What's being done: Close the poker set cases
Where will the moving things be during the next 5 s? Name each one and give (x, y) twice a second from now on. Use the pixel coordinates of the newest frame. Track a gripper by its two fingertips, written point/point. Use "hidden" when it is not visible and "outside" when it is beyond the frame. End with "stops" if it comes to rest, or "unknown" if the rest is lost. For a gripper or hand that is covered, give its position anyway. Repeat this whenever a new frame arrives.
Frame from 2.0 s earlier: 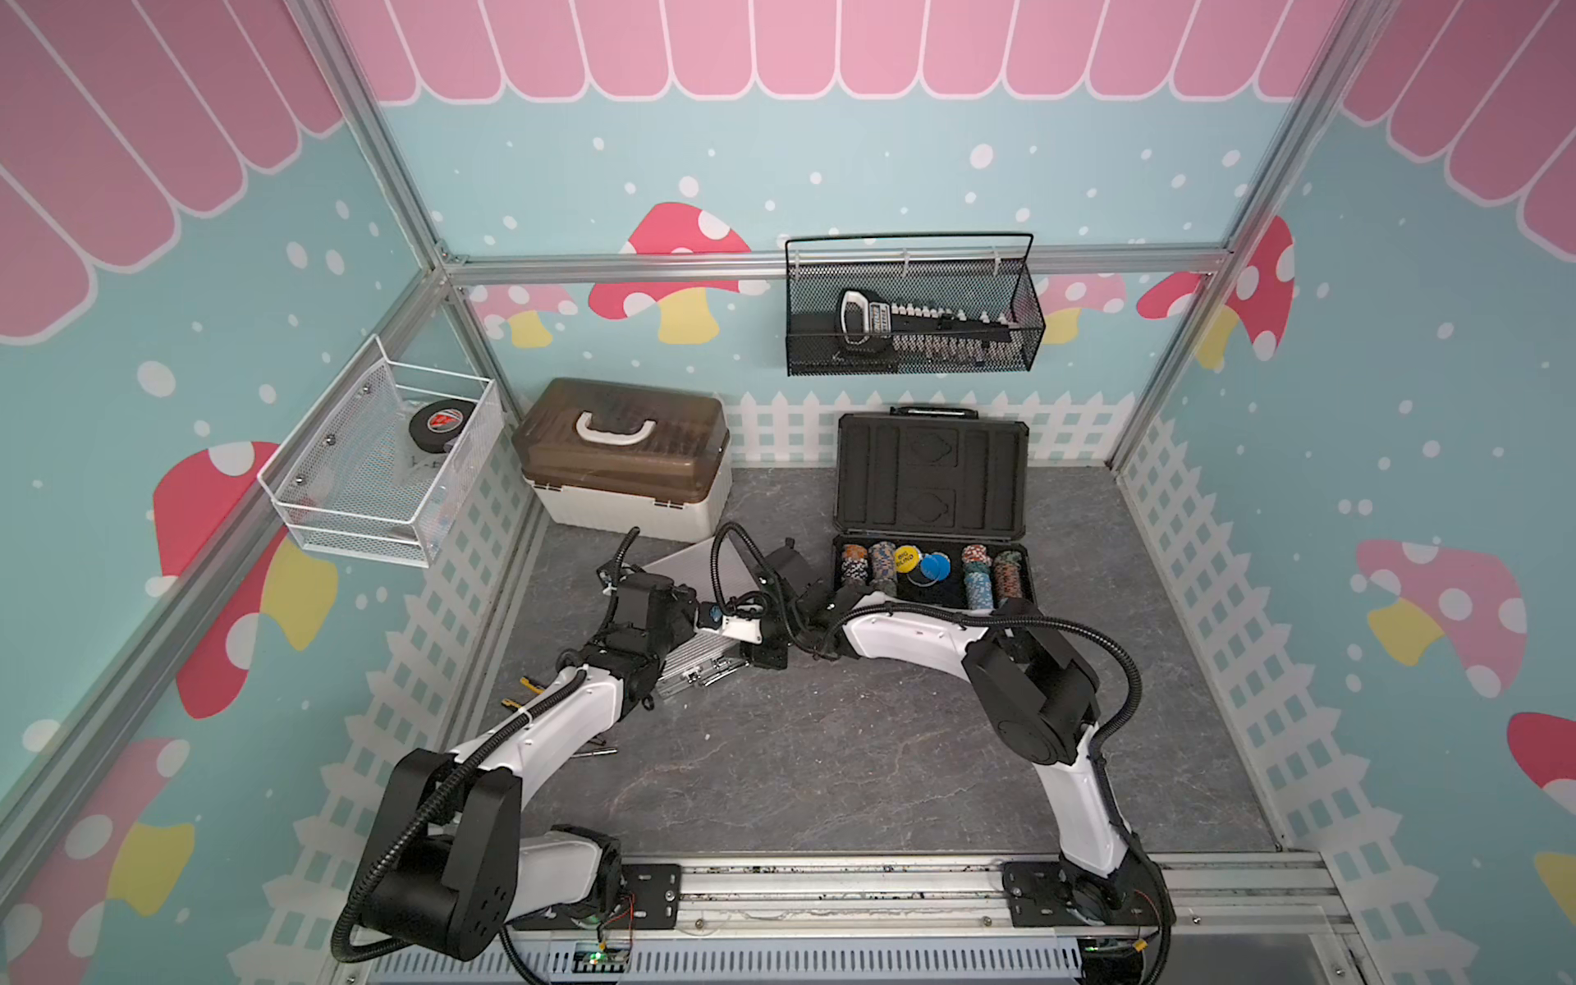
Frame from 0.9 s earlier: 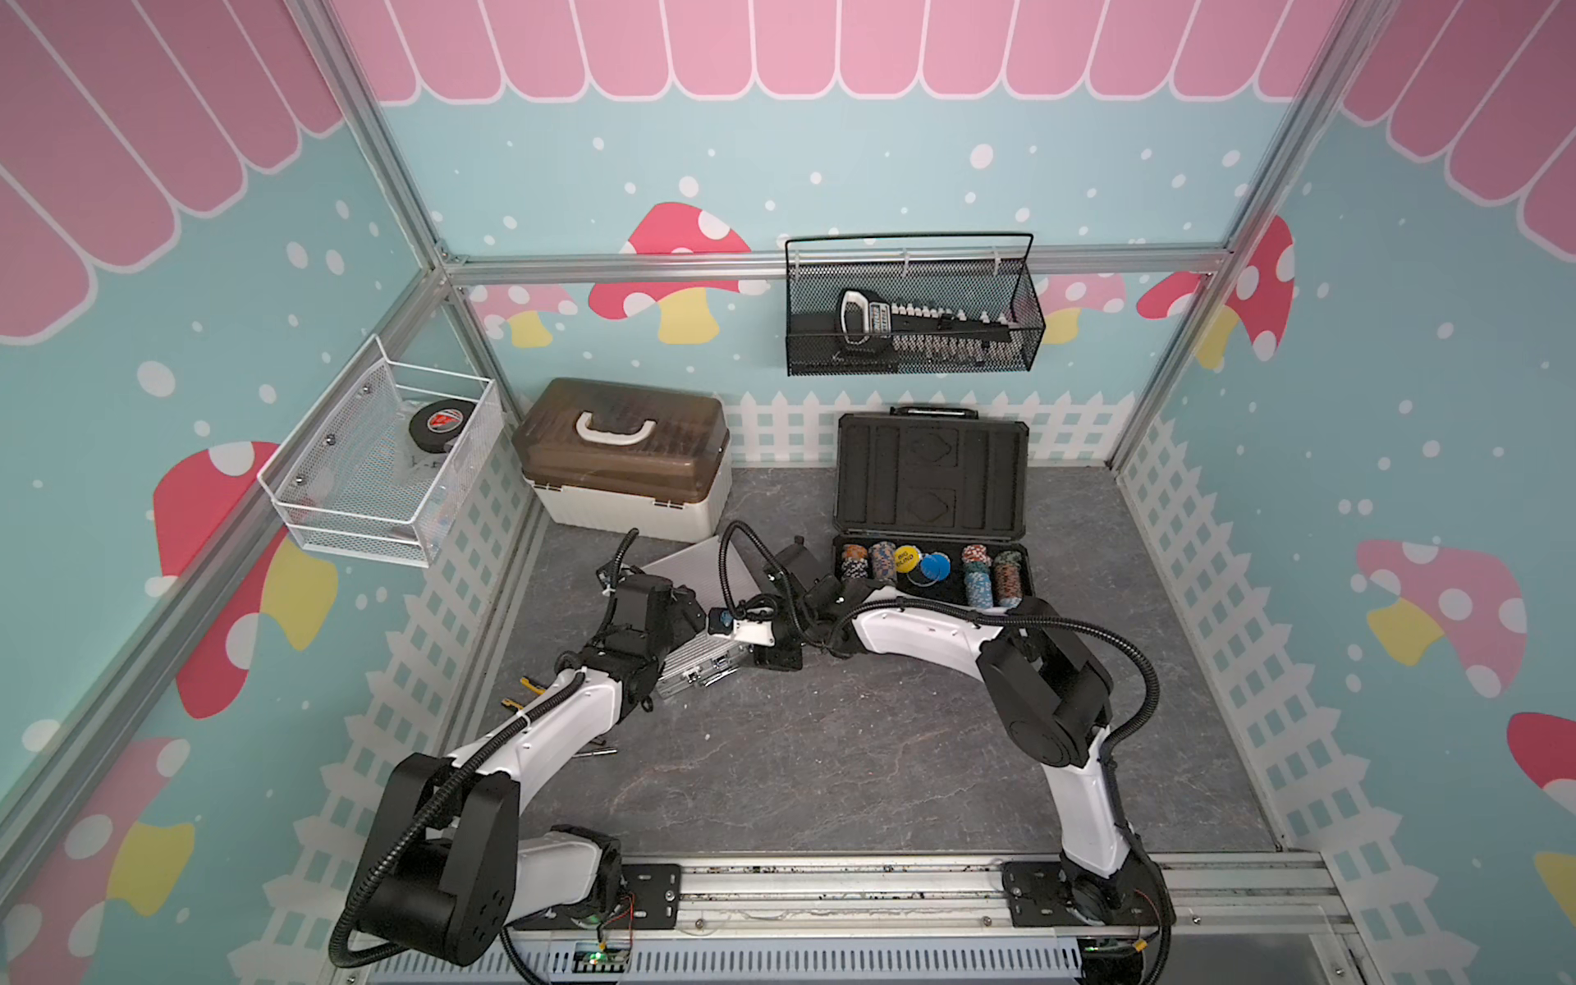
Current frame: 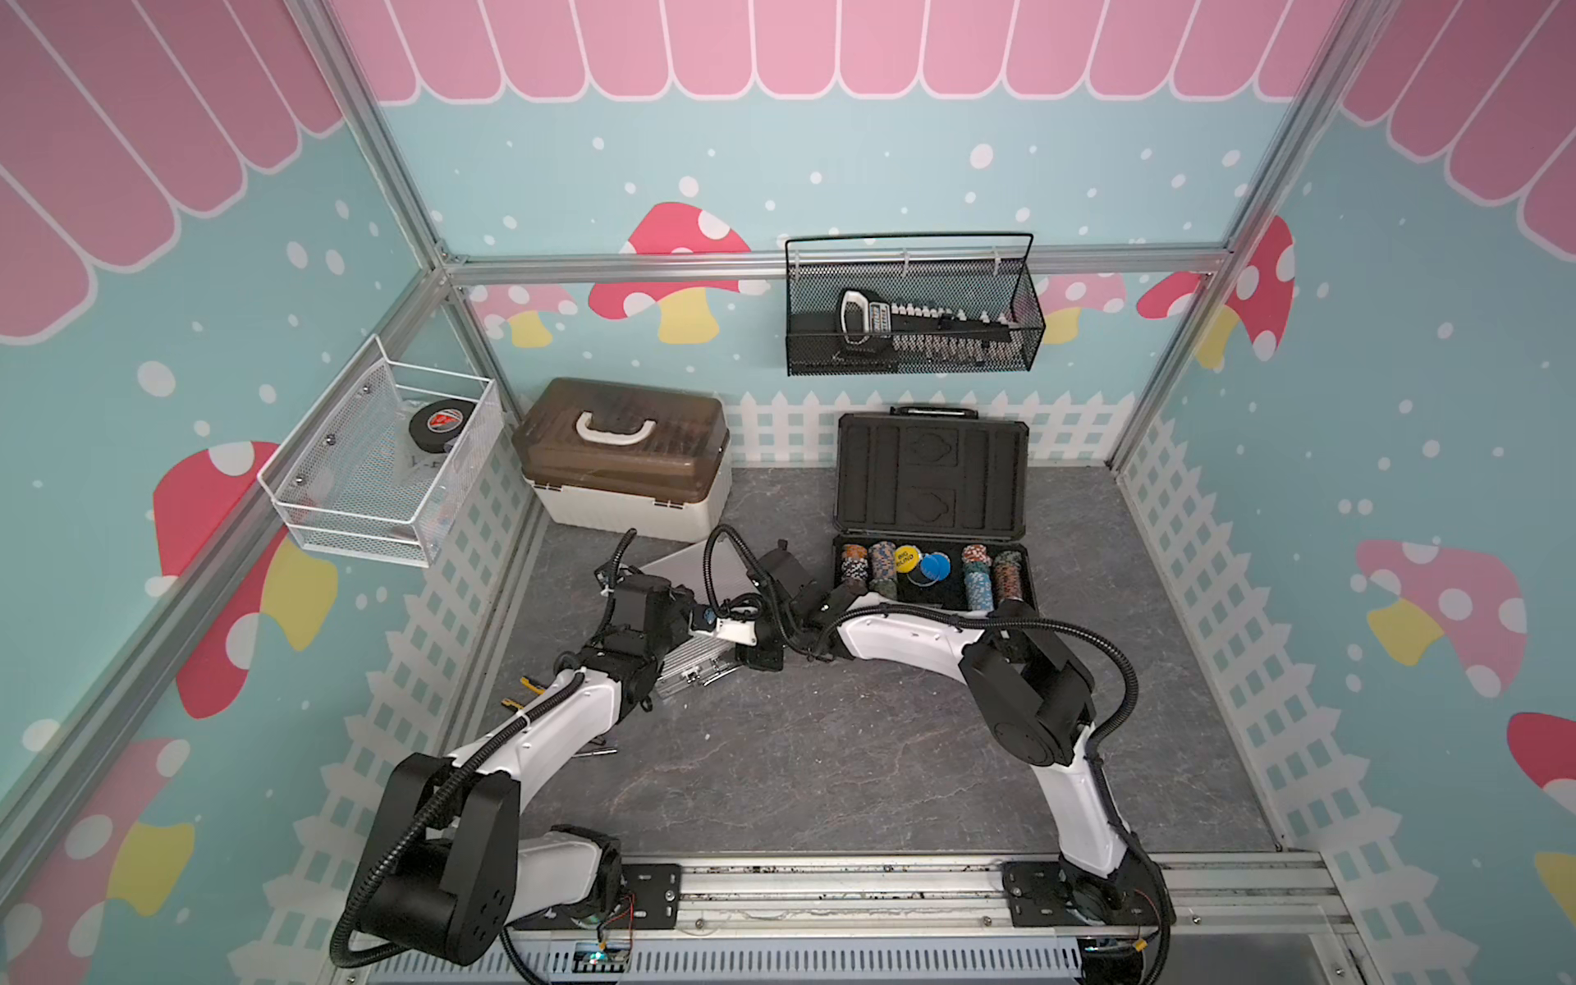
robot's left gripper: (642, 631)/(690, 600) (641, 631)/(689, 600) (637, 634)/(687, 603) (668, 591)/(724, 569) (768, 576)/(823, 566) (801, 576)/(849, 569) (808, 588)/(839, 584) (834, 592)/(834, 592) (833, 593)/(834, 593) (821, 606)/(822, 606) (812, 615)/(813, 615)
robot's right gripper: (723, 658)/(728, 633) (721, 652)/(725, 634) (722, 626)/(737, 599) (804, 521)/(841, 502) (916, 517)/(964, 514) (973, 519)/(1020, 526) (993, 494)/(1038, 504) (993, 493)/(1037, 504) (1008, 479)/(1052, 490) (1009, 475)/(1052, 485) (1010, 466)/(1051, 476)

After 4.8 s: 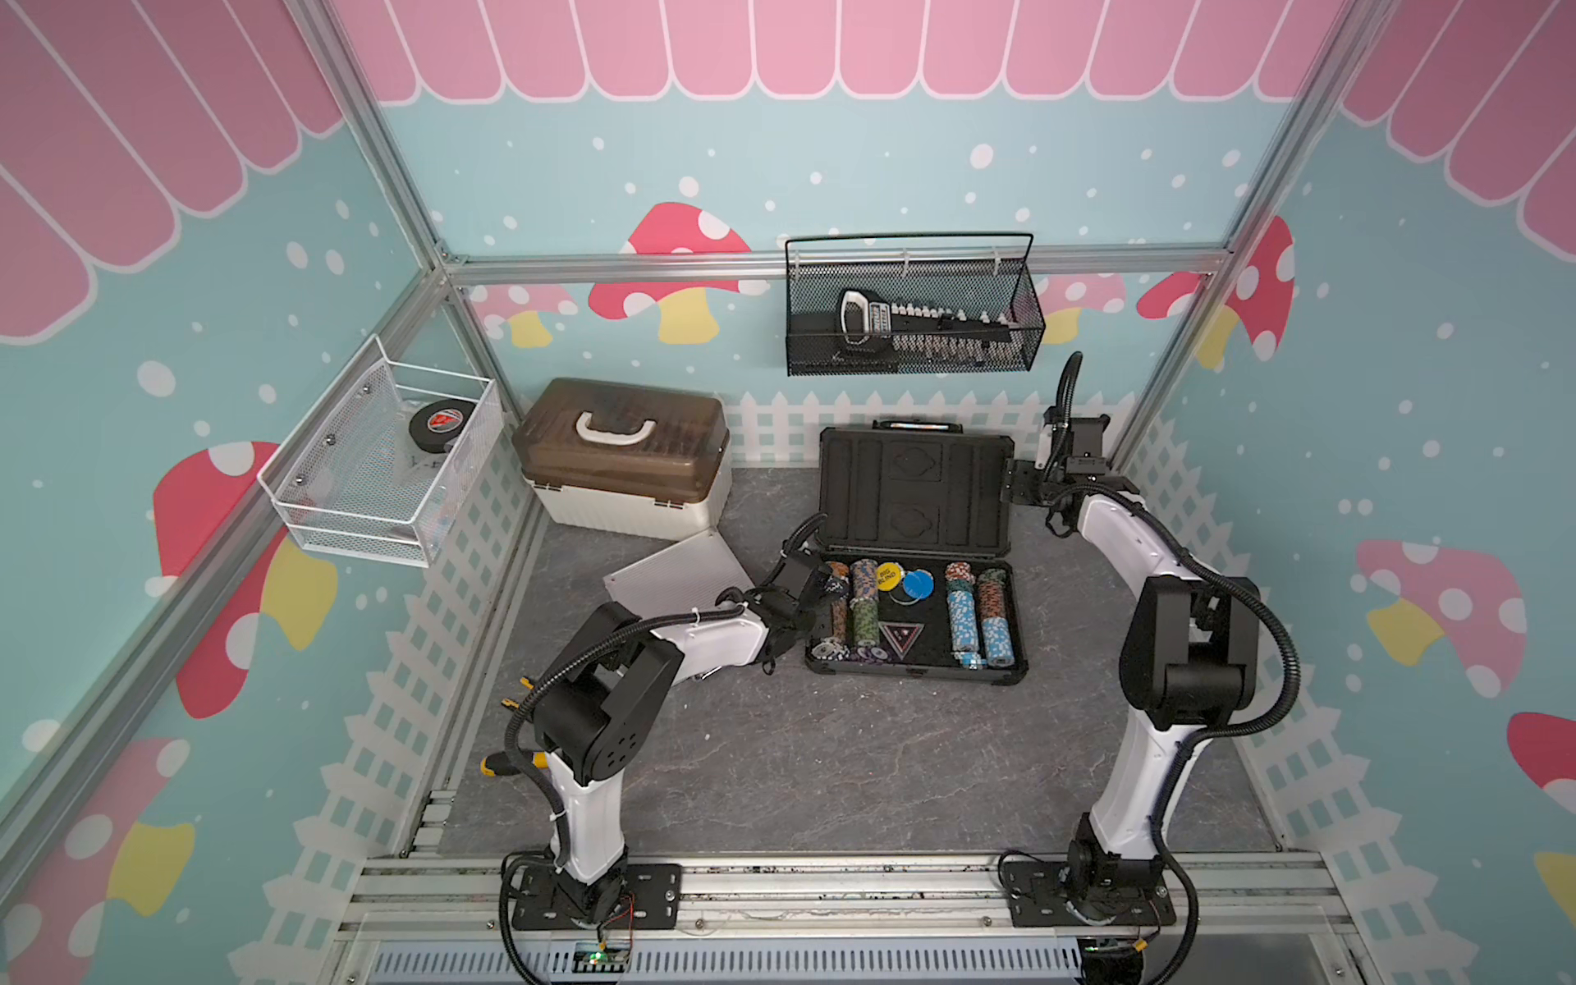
black poker set case: (916, 552) (915, 553) (914, 554) (914, 554) (916, 560) (918, 575) (917, 590) stops
robot's right gripper: (1007, 475)/(1050, 484) (1000, 474)/(1033, 482) (998, 454)/(1018, 460) (999, 457)/(1004, 458) (1015, 458)/(1020, 459) (1030, 513)/(1036, 513) (1050, 574)/(1050, 574) (1036, 576)/(1052, 579) (982, 576)/(1011, 577) (964, 545)/(987, 551) (953, 540)/(968, 545)

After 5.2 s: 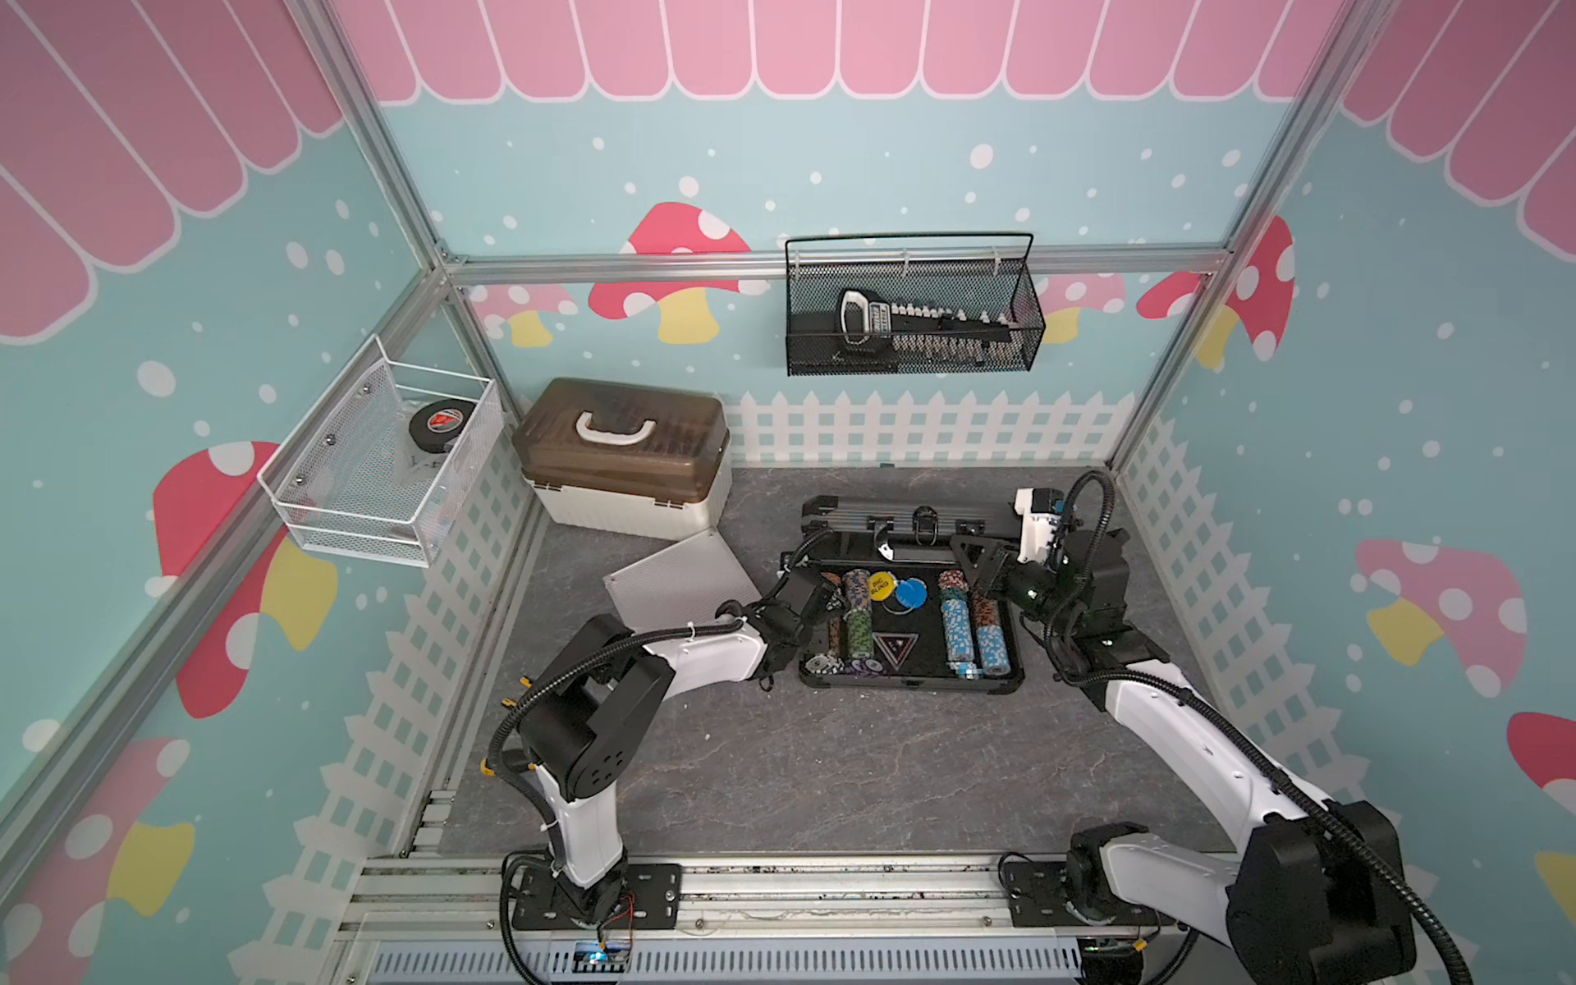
robot's left gripper: (807, 623)/(808, 623) (793, 617)/(809, 618) (786, 638)/(809, 642) (815, 684)/(837, 693) (845, 692)/(864, 702) (834, 656)/(852, 663) (838, 644)/(855, 650) (843, 583)/(866, 590) (870, 571)/(890, 578) stops
robot's right gripper: (953, 540)/(963, 543) (956, 545)/(963, 549) (957, 552)/(964, 555) (958, 559)/(965, 561) (959, 565)/(966, 567) (956, 585)/(964, 587) (951, 608)/(959, 609) (940, 637)/(949, 638) (938, 652)/(948, 653) (936, 662)/(946, 663) (934, 648)/(957, 650)

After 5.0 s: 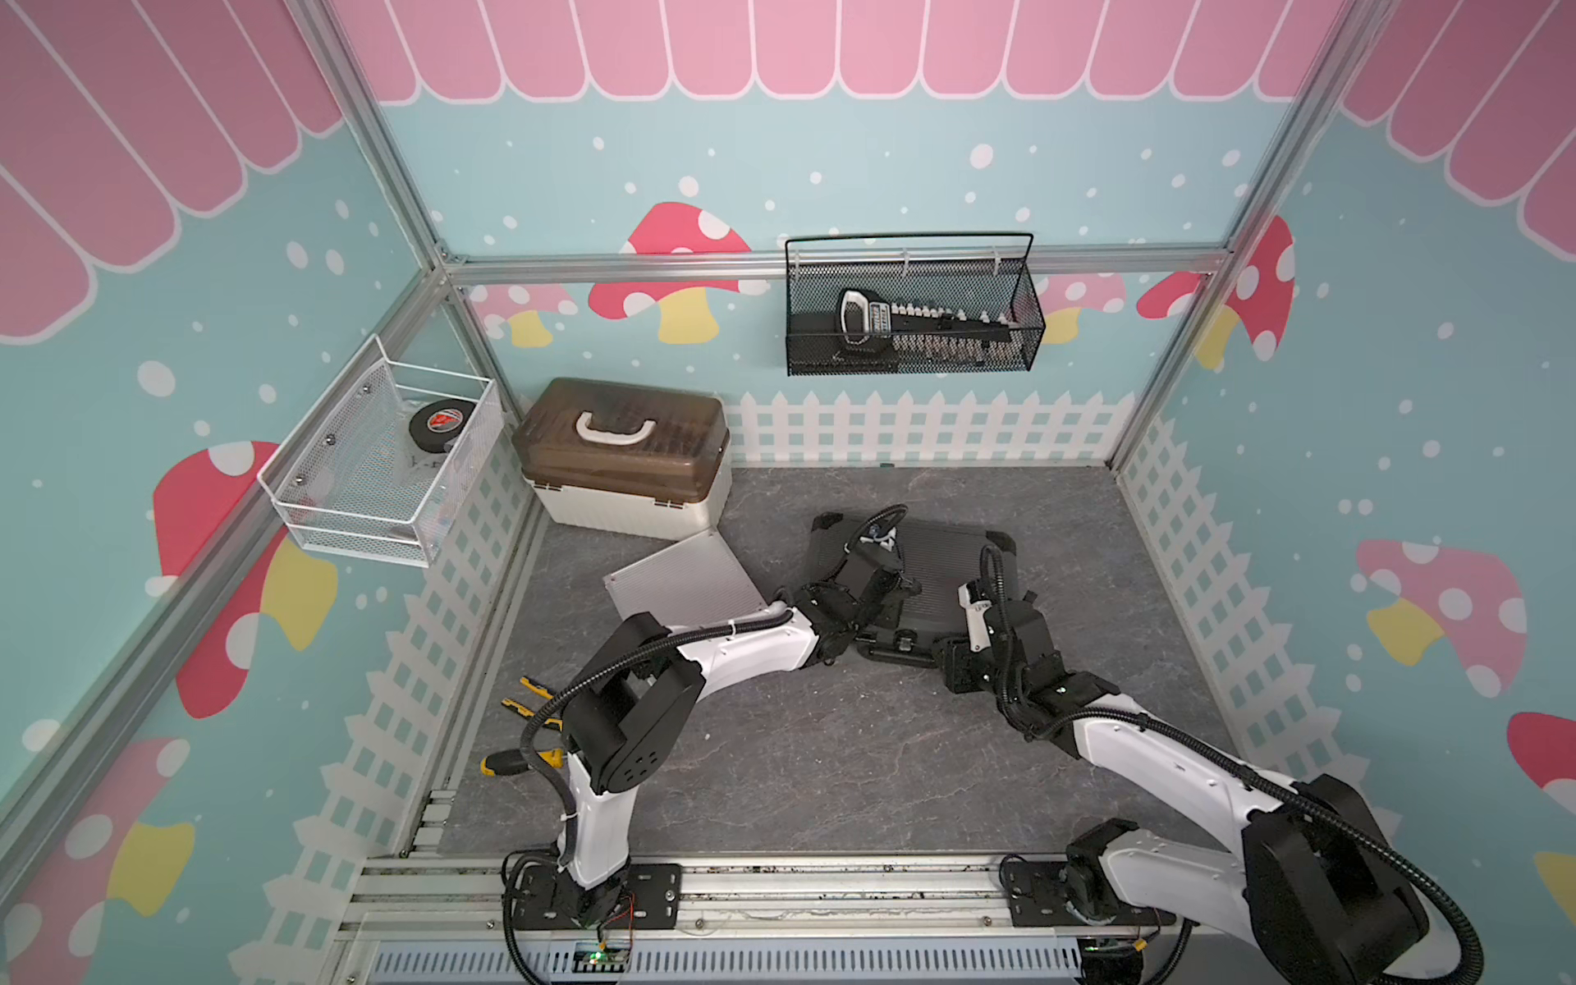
robot's left gripper: (876, 581)/(894, 586) (875, 579)/(892, 583) (865, 573)/(879, 576) (846, 563)/(858, 564) (844, 564)/(856, 564) stops
robot's right gripper: (934, 647)/(958, 648) (921, 627)/(965, 619) (919, 630)/(961, 607) (914, 658)/(949, 623) (896, 659)/(925, 619) (896, 649)/(925, 610) (894, 645)/(922, 608) (896, 645)/(919, 613) (898, 640)/(911, 619) (898, 639)/(909, 618) (889, 620)/(892, 615)

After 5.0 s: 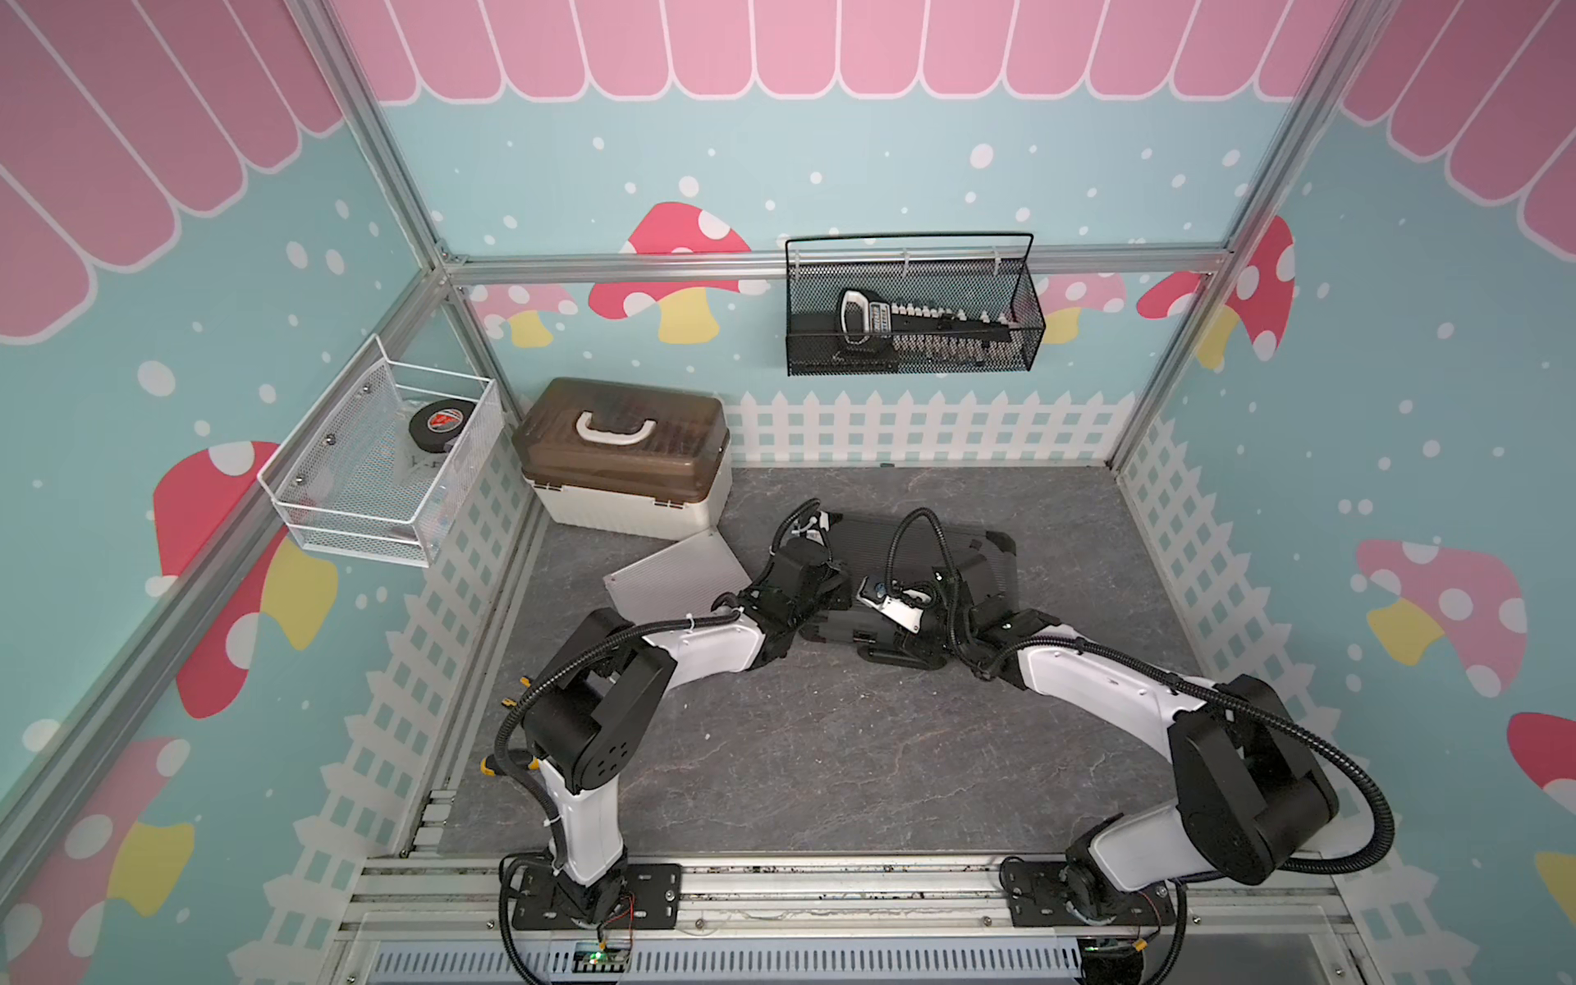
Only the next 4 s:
robot's left gripper: (840, 567)/(846, 567) (839, 567)/(845, 568) (835, 568)/(844, 568) (724, 563)/(785, 563) (586, 599)/(650, 576) (563, 607)/(626, 581) (584, 606)/(645, 592) (585, 596)/(644, 582) unknown
robot's right gripper: (889, 620)/(892, 615) (883, 615)/(890, 605) (948, 552)/(969, 541) (1027, 606)/(1057, 606) (1048, 603)/(1082, 608) (1034, 595)/(1094, 604) stops

